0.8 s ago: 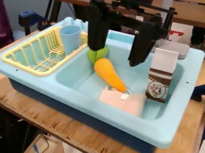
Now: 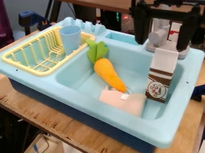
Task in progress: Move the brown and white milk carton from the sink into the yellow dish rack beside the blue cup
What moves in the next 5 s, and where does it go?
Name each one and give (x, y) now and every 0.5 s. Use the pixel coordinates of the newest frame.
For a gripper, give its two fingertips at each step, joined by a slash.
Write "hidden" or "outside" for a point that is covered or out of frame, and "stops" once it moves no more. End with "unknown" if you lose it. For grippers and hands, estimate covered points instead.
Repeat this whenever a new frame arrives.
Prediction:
brown and white milk carton: (161, 75) (162, 75) (163, 74) (164, 74) (158, 73) (146, 63) (115, 40) (58, 21) (41, 15) (37, 11) (40, 12)
black robot gripper: (140, 44)/(181, 51) (144, 51)/(182, 57) (148, 59)/(184, 63) (151, 65)/(185, 68) (145, 66)/(175, 69) (132, 54)/(161, 59) (97, 29)/(128, 32) (40, 4)/(60, 8) (24, 0)/(40, 3) (21, 0)/(36, 1) (24, 1)/(38, 2)

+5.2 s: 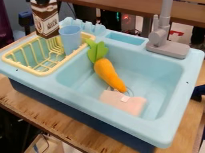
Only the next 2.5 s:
brown and white milk carton: (45, 14) (48, 17) (51, 23) (52, 28) (54, 29) (54, 29)
black robot gripper: (29, 2)/(43, 4) (32, 5)/(47, 8) (35, 12)/(50, 14) (37, 18)/(52, 21) (40, 30)/(55, 33) (36, 22)/(52, 24)

